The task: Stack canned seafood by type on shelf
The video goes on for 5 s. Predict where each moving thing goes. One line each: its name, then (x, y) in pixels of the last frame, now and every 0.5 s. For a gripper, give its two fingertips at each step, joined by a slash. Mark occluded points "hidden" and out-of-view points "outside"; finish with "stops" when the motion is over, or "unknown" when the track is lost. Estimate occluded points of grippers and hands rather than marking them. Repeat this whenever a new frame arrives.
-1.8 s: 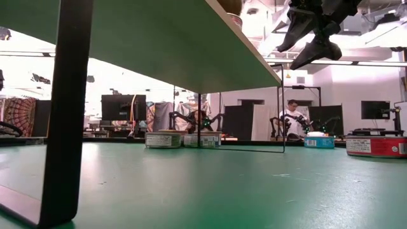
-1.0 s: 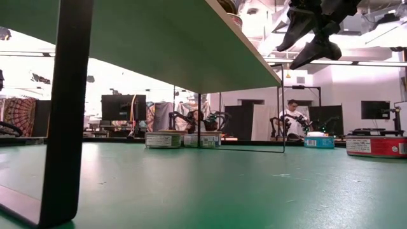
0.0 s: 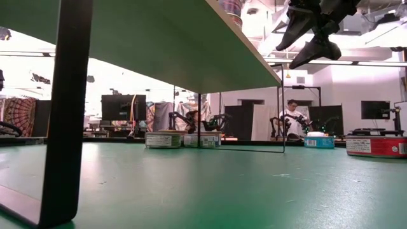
pink can with gold lid: (173, 138) (173, 138) (173, 138) (173, 138) (173, 138) (173, 138) (173, 138) (168, 137) (146, 130) stops
robot's left gripper: outside outside (195, 12)/outside (175, 73)/(182, 62) (158, 117)/(170, 107) (152, 129)/(163, 122) (153, 129)/(165, 123) (148, 130)/(158, 129) (119, 125)/(126, 125) (139, 104)/(137, 106) (157, 100)/(151, 103)
robot's right gripper: (279, 52)/(290, 68) (279, 52)/(290, 68) (279, 52)/(290, 68) (279, 51)/(290, 68) (277, 49)/(289, 66) (276, 50)/(288, 67) (276, 50)/(288, 67) (275, 49)/(288, 66) (274, 46)/(286, 64) (274, 44)/(286, 62) (273, 42)/(285, 61)

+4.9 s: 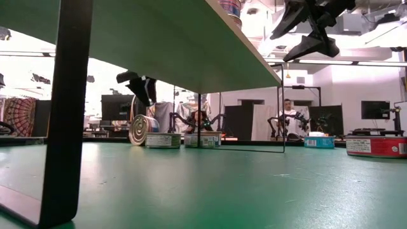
pink can with gold lid: (144, 130) (146, 130) (147, 130) (146, 131) (144, 131) (140, 131) (137, 125) hidden hidden hidden hidden
robot's left gripper: (157, 100)/(152, 103) (159, 100)/(153, 103) (166, 109)/(157, 113) (163, 111)/(152, 112) (159, 125)/(148, 123) (150, 126)/(135, 127) (141, 126)/(133, 125) (157, 93)/(157, 91) (186, 33)/(188, 21) outside outside
robot's right gripper: (273, 42)/(285, 61) (273, 42)/(285, 61) (272, 42)/(285, 61) (278, 41)/(290, 61) (277, 39)/(288, 60) (275, 38)/(285, 59) (275, 39)/(284, 59) (275, 39)/(284, 59) (282, 34)/(290, 53) (283, 29)/(291, 49) (283, 29)/(291, 49)

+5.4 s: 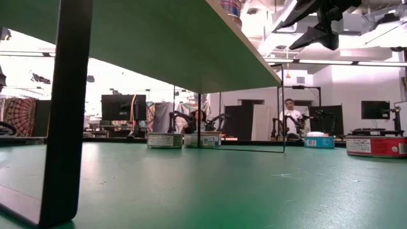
green seafood can: (165, 141) (165, 141) (165, 141) (165, 141) (165, 141) (165, 141) (165, 141) (165, 141) (162, 140) (149, 134) (139, 130)
robot's left gripper: outside outside (211, 7)/outside (215, 10)/outside (216, 9)/outside (185, 32)/(192, 11) (144, 102)/(159, 87) (139, 130)/(153, 123) (144, 135)/(155, 130) (127, 142)/(132, 141) (112, 121)/(113, 121)

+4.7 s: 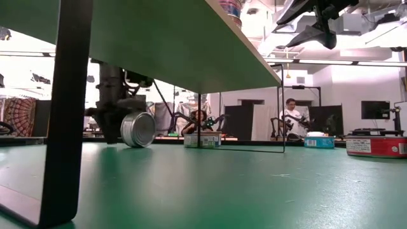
green seafood can: (138, 130) (139, 130) (142, 130) hidden hidden hidden hidden hidden (230, 13) (230, 18) (231, 22)
robot's left gripper: (117, 140)/(119, 140) (126, 102)/(130, 100) (134, 113)/(152, 109) (142, 124)/(154, 123) (152, 106)/(156, 103) (150, 23)/(146, 22) outside (218, 2)/(215, 7) (220, 11)/(215, 17) (224, 8)/(221, 2) outside
robot's right gripper: (279, 27)/(287, 46) (279, 27)/(287, 47) (279, 27)/(287, 47) (279, 27)/(287, 47) (280, 27)/(288, 47) (280, 35)/(289, 53) (280, 32)/(290, 51) (283, 23)/(291, 44) (285, 15)/(292, 38) (285, 14)/(292, 38) (323, 66)/(338, 78)

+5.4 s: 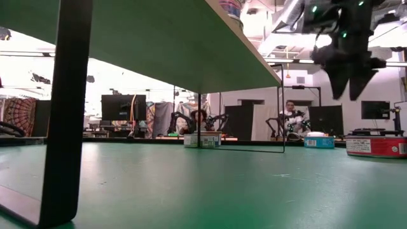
dark blue seafood can: hidden hidden hidden (366, 136) (353, 138) (349, 144) stops
red seafood can: (378, 146) (378, 146) (378, 146) (378, 146) (378, 146) (378, 146) (380, 146) (386, 147) (387, 147) (389, 147) (401, 148)
robot's left gripper: (166, 16)/outside (152, 55)/(160, 37) stops
robot's right gripper: (337, 98)/(353, 99) (345, 124)/(358, 119) (361, 142)/(375, 135) (341, 145)/(354, 141) (328, 134)/(340, 133) (333, 140)/(343, 134) (339, 145)/(346, 138) (351, 144)/(351, 137) (376, 123)/(370, 118) (403, 156)/(388, 144) (406, 113)/(399, 111)

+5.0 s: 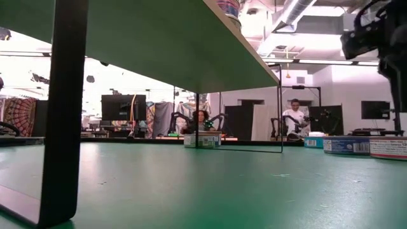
red seafood can: (401, 148) (401, 148) (401, 148) (394, 149) (394, 149) (387, 150) (357, 152) (357, 152) (357, 148) (367, 128) (352, 129)
robot's right gripper: (406, 113)/(399, 111) (401, 116)/outside (405, 137)/outside outside/(403, 136) outside (406, 139)/(401, 141) (362, 103)/(359, 109) (363, 132)/(363, 137) (373, 153)/(374, 155) (373, 154)/(374, 154) (355, 94)/(357, 98)

